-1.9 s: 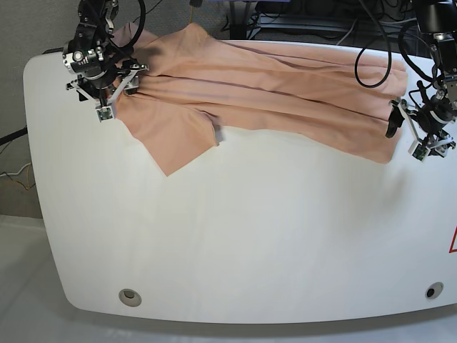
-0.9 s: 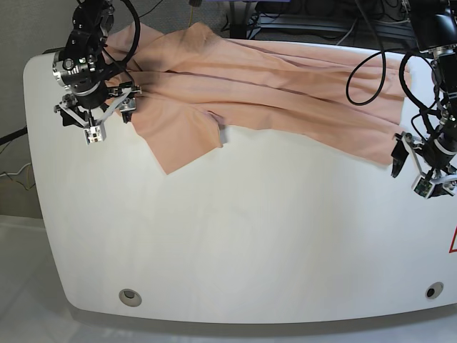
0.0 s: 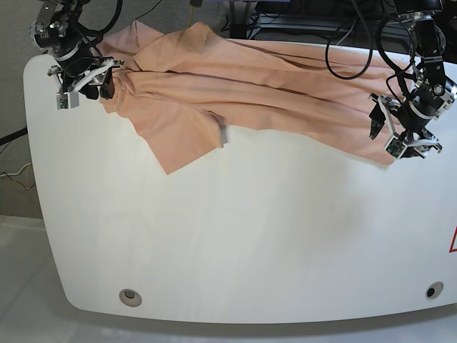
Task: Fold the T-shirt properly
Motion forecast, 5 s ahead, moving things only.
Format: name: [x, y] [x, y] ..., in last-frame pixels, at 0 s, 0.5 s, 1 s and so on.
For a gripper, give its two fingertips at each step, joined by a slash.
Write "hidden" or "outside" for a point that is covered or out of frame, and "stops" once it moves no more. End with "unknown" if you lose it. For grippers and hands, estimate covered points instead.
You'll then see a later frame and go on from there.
peach T-shirt: [251, 92] [251, 92] [251, 99] [251, 106] [252, 119] [250, 135] [248, 138] stops
robot's left gripper: [397, 157]/[374, 139] [375, 131]/[374, 131] [367, 115]/[367, 115] [363, 123]/[362, 122] [365, 138]/[364, 137] [361, 159]/[360, 159] [367, 170]/[366, 169] [389, 189]/[372, 180] [393, 188]/[369, 175] [390, 177]/[367, 163] [403, 176]/[379, 164]
robot's right gripper: [112, 97]/[99, 98] [122, 93]/[122, 93] [140, 84]/[139, 85] [139, 95]/[138, 95] [141, 125]/[140, 125] [140, 146]/[140, 147] [129, 159]/[128, 159] [136, 176]/[124, 178] [161, 198]/[135, 203] [174, 204]/[151, 209] [179, 201]/[157, 204]

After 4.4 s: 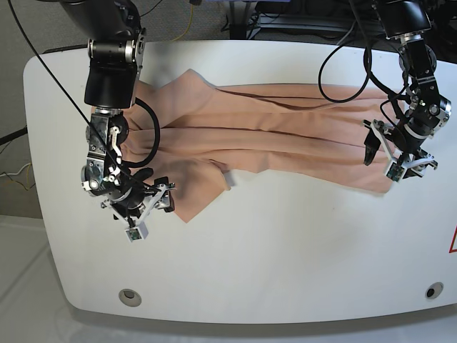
peach T-shirt: [248, 138] [247, 138] [247, 138] [246, 138] [246, 136] [246, 135] [245, 134] [245, 132] [246, 130] [245, 128] [242, 126]
robot's left gripper: [391, 178]/[368, 164] [403, 176]/[379, 164] [404, 176]/[380, 164] [404, 176]/[380, 164] [404, 176]/[380, 164] [404, 176]/[380, 164] [403, 176]/[379, 164] [403, 176]/[379, 164] [402, 176]/[378, 164] [400, 170]/[377, 159] [400, 171]/[377, 159]
robot's right gripper: [170, 208]/[147, 213] [178, 199]/[156, 202] [182, 199]/[160, 203] [202, 190]/[181, 196] [191, 191]/[190, 192] [188, 184]/[186, 185] [186, 183]/[184, 184] [179, 172]/[178, 173] [178, 142]/[176, 143] [156, 124]/[155, 125] [149, 121]/[148, 121]

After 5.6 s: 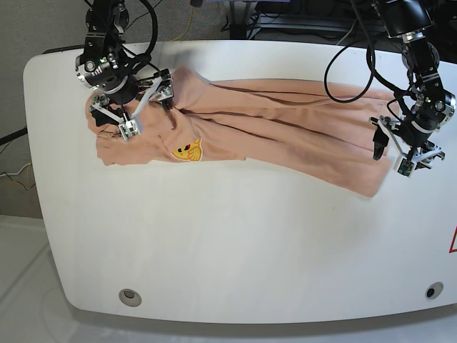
robot's left gripper: [401, 171]/[377, 159] [405, 176]/[381, 164] [440, 168]/[415, 161] [428, 142]/[405, 139] [414, 129]/[393, 128] [420, 117]/[400, 118] [405, 119]/[386, 122] [389, 126]/[370, 128] [389, 128]/[371, 130] [373, 134]/[355, 136] [357, 131]/[355, 131]
robot's right gripper: [168, 110]/[130, 122] [164, 123]/[137, 132] [156, 130]/[154, 131] [156, 129]/[156, 129] [156, 129]/[156, 129] [154, 129]/[153, 130] stops

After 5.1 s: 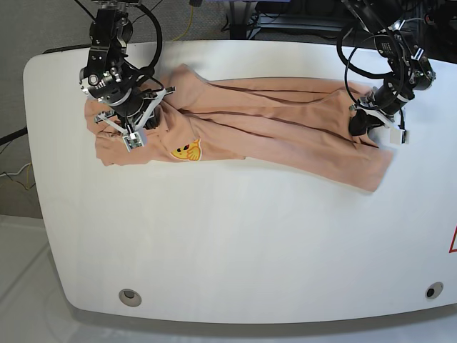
peach T-shirt: [239, 124] [241, 125] [226, 127] [210, 129] [195, 128] [188, 125] stops
robot's left gripper: [357, 131]/[356, 131] [363, 141]/[361, 141] [332, 165]/[330, 165] [285, 165]/[283, 165] [239, 144]/[237, 143] [229, 140]/[227, 140] [229, 147]/[228, 146] [216, 149]/[193, 135] [208, 139]/[184, 120] [237, 165]/[211, 145] [258, 163]/[232, 145]

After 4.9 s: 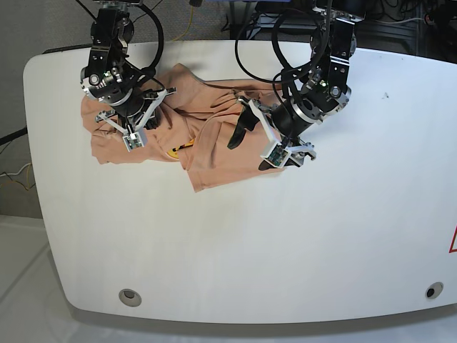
robot's left gripper: [258, 166]/[232, 148] [257, 142]/[232, 124] [242, 140]/[218, 122] [234, 132]/[209, 116] [199, 115]/[176, 95] [214, 130]/[189, 112] [246, 153]/[227, 142] [236, 138]/[235, 137] [238, 129]/[237, 129] stops
robot's right gripper: [154, 126]/[154, 126] [154, 127]/[154, 127] [154, 127]/[154, 127] [154, 127]/[154, 127] [157, 127]/[157, 127] [158, 127]/[158, 128] [158, 127]/[158, 128] [156, 141]/[156, 141] [140, 151]/[139, 151] [117, 146]/[85, 145] [115, 135]/[87, 130]

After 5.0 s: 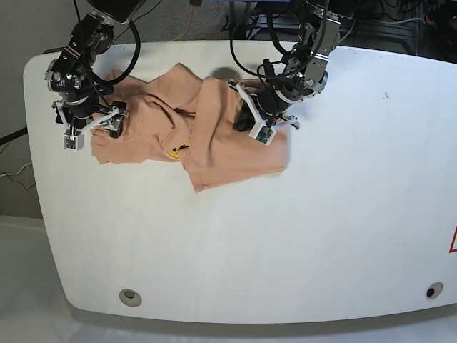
peach T-shirt: [189, 126] [189, 126] [189, 126] [189, 126] [189, 126] [189, 126] [189, 126] [189, 126] [194, 127] [207, 130] [221, 133]
robot's right gripper: [115, 135]/[87, 130] [120, 133]/[93, 127] [112, 132]/[85, 127] [96, 133]/[69, 126] [89, 127]/[65, 117] [103, 131]/[82, 120] [107, 129]/[87, 118] [127, 134]/[105, 125] [124, 127]/[122, 126] [134, 138]/[132, 137] [187, 147]/[185, 147]

